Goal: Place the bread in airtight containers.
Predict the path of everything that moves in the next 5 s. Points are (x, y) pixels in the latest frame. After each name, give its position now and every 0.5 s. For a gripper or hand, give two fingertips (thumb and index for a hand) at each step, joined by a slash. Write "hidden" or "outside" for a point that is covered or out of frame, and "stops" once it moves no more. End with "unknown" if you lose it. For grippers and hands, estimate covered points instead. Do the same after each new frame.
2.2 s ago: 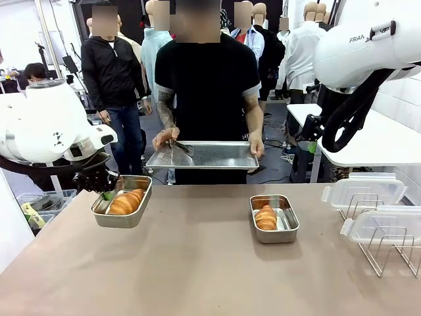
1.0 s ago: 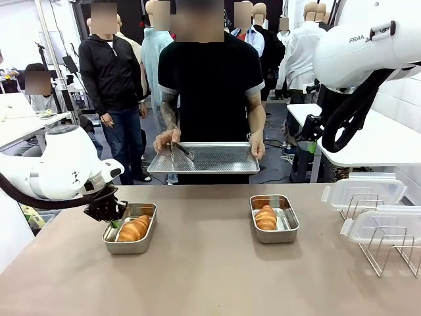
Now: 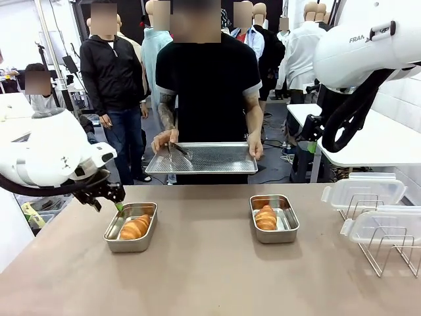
metal baking tray: (203, 159) (201, 158) (201, 158) (201, 159) (227, 153) (289, 137) (339, 135) (358, 139) (365, 141) stops
metal tongs: (176, 152) (174, 152) (174, 151) (174, 151) (197, 150) (272, 138) (333, 136) (358, 141) (367, 144) stops
human hand on the left: (173, 143)/(159, 150) (171, 142)/(158, 149) (171, 142)/(157, 149) (170, 142)/(156, 149) (188, 140)/(176, 153) (260, 135)/(257, 146) (321, 133)/(324, 143) (354, 141)/(359, 150) (366, 145)/(372, 153) (327, 149)/(332, 157) (229, 178)/(222, 184)
human hand on the right: (252, 155)/(257, 160) (250, 155)/(256, 159) (249, 155)/(255, 159) (249, 156)/(255, 160) (266, 142)/(273, 147) (291, 123)/(299, 126) (313, 117)/(321, 118) (324, 121)/(332, 123) (328, 125)/(336, 127) (316, 136)/(324, 138) (278, 167)/(289, 171)
robot's left gripper: (121, 210)/(102, 211) (85, 179)/(56, 182) (58, 177)/(28, 180) stops

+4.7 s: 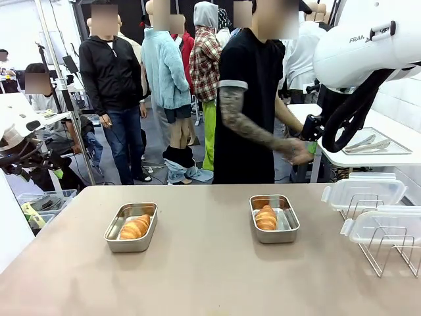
human hand on the left: (308, 151)/(312, 159) (204, 179)/(198, 186) (163, 181)/(159, 189) (160, 181)/(156, 189) (165, 181)/(161, 189) (174, 182)/(171, 190) (177, 182)/(174, 190) stops
human hand on the right: (309, 141)/(318, 144) (265, 174)/(274, 177) (243, 184)/(249, 188) (238, 185)/(245, 191) (241, 185)/(247, 191) (248, 184)/(254, 191) (250, 184)/(256, 190) stops
robot's right gripper: (342, 145)/(311, 151) (342, 145)/(311, 151) (356, 145)/(324, 155) (379, 161)/(357, 183) (380, 161)/(359, 183) (376, 170)/(377, 195) (368, 189)/(378, 211) (364, 202)/(376, 223) (364, 212)/(373, 229) (364, 218)/(367, 224) (365, 216)/(365, 217)

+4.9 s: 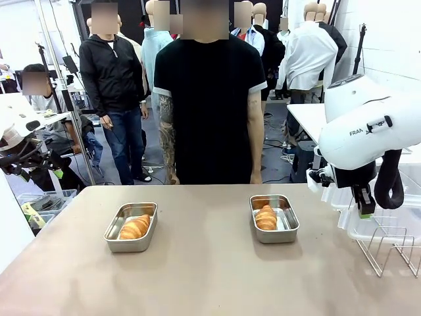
clear plastic clip lid: (385, 223) (385, 207) (371, 162) (333, 121) (291, 105) (273, 113) (263, 115) (247, 121) (231, 126) (206, 139) (180, 152)
human hand on the left: (178, 182)/(175, 190) (178, 182)/(175, 190) (178, 182)/(175, 190) (198, 164)/(198, 172) (226, 135)/(229, 149) (236, 118)/(247, 132) (230, 117)/(247, 122) (220, 117)/(228, 126) (210, 118)/(210, 130) (192, 132)/(191, 143) (169, 151)/(177, 158)
human hand on the right: (251, 184)/(257, 190) (251, 184)/(257, 190) (251, 184)/(257, 190) (260, 168)/(258, 176) (276, 146)/(266, 159) (286, 131)/(278, 145) (276, 123)/(274, 130) (260, 121)/(258, 127) (243, 120)/(242, 124) (220, 130)/(219, 135) (198, 148)/(196, 154)
robot's right gripper: (364, 217)/(365, 219) (368, 204)/(368, 206) (357, 158)/(357, 160) (309, 104)/(309, 106) (262, 100)/(262, 102) (252, 109)/(253, 111) (250, 107)/(250, 109) (253, 97)/(254, 106) (288, 95)/(292, 112) (339, 124)/(346, 143) (359, 143)/(364, 159)

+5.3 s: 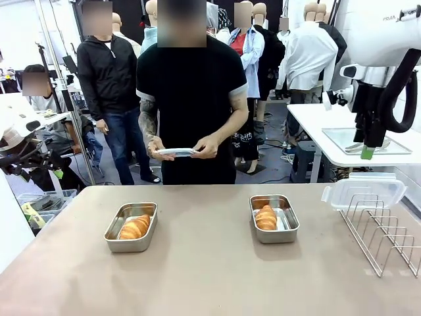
clear plastic clip lid: (176, 152) (174, 154) (159, 176) (145, 199) (130, 221) stops
human hand on the left: (164, 149)/(172, 157) (162, 151)/(170, 159) (148, 171)/(148, 178) (134, 192)/(125, 198) (119, 213)/(103, 217) (125, 209)/(112, 216) (131, 206)/(122, 214) (140, 196)/(132, 203) (153, 180)/(145, 184) (158, 183)/(153, 190) (159, 183)/(156, 191)
human hand on the right: (194, 149)/(191, 155) (191, 152)/(189, 158) (177, 172)/(180, 179) (163, 193)/(171, 201) (149, 213)/(162, 222) (138, 224)/(149, 233) (128, 236)/(136, 244) (141, 225)/(147, 235) (192, 189)/(197, 200) (237, 185)/(244, 191) (234, 185)/(241, 192)

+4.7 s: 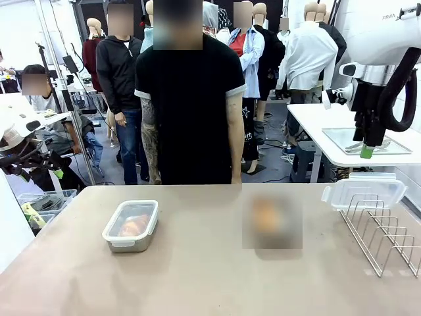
clear plastic clip lid: (366, 193) (366, 193) (366, 193) (366, 193) (365, 192) (364, 191) (363, 190) (362, 188) (361, 188) (358, 181) (348, 149)
human hand on the left: (160, 184)/(156, 191) (159, 182)/(156, 190) (164, 182)/(160, 190) (174, 182)/(170, 190) (177, 182)/(173, 190) stops
human hand on the right: (233, 186)/(237, 193) (236, 184)/(243, 191) (238, 184)/(245, 191) (245, 184)/(251, 191) (248, 184)/(254, 191) stops
robot's right gripper: (358, 142)/(364, 157) (358, 142)/(364, 157) (358, 143)/(364, 159) (355, 157)/(360, 173) (354, 168)/(361, 183) (350, 174)/(357, 187) (350, 179)/(355, 187) (351, 184)/(352, 185) (351, 184)/(352, 185) (350, 181)/(350, 182) (341, 150)/(343, 151)

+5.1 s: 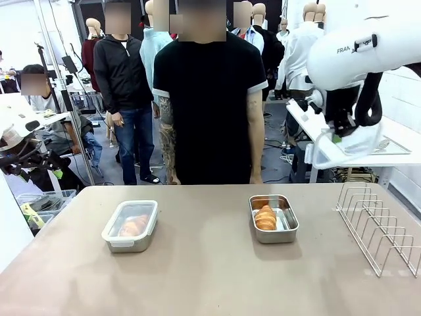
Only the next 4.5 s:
clear plastic clip lid: (345, 143) (295, 126) (287, 130) (279, 133) (277, 134) (274, 138) (239, 141) (195, 144) (186, 147) (196, 149)
human hand on the left: (180, 182)/(176, 190) (202, 173)/(203, 182) (226, 160)/(232, 165) (250, 147)/(261, 149) (255, 145)/(267, 146) (254, 150)/(263, 166) (223, 148)/(227, 163) (183, 144)/(183, 154) (176, 144)/(175, 152) (187, 146)/(187, 155)
human hand on the right: (251, 184)/(257, 190) (265, 180)/(271, 183) (275, 158)/(277, 162) (285, 135)/(284, 141) (287, 131)/(285, 137) (282, 132)/(280, 141) (250, 135)/(249, 145) (211, 138)/(212, 149) (204, 141)/(206, 151) (214, 144)/(216, 153)
robot's right gripper: (337, 143)/(338, 144) (292, 124)/(294, 125) (275, 129)/(276, 130) (274, 129)/(276, 130) (274, 129)/(277, 132) (298, 122)/(311, 135) (340, 141)/(361, 158) (349, 150)/(367, 163) (353, 152)/(370, 165) (352, 152)/(369, 165)

